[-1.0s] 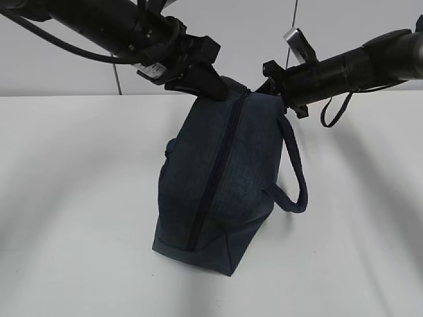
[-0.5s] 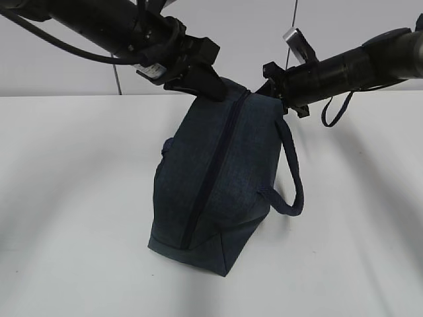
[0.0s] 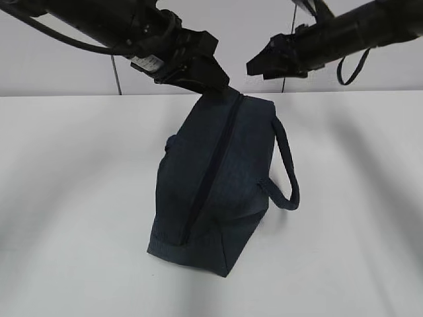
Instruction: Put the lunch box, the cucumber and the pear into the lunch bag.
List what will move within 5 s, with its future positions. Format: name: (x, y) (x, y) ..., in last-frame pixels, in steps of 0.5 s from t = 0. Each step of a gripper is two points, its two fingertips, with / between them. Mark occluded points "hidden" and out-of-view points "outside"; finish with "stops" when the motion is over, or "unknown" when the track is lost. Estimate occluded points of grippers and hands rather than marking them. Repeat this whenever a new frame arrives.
robot's left gripper: (212, 87)/(226, 85) (151, 56)/(170, 50) (74, 82)/(97, 82) outside/(24, 42) outside outside stops
robot's right gripper: (253, 70)/(266, 74) (302, 50)/(320, 50) (351, 46)/(375, 46) outside outside outside stops

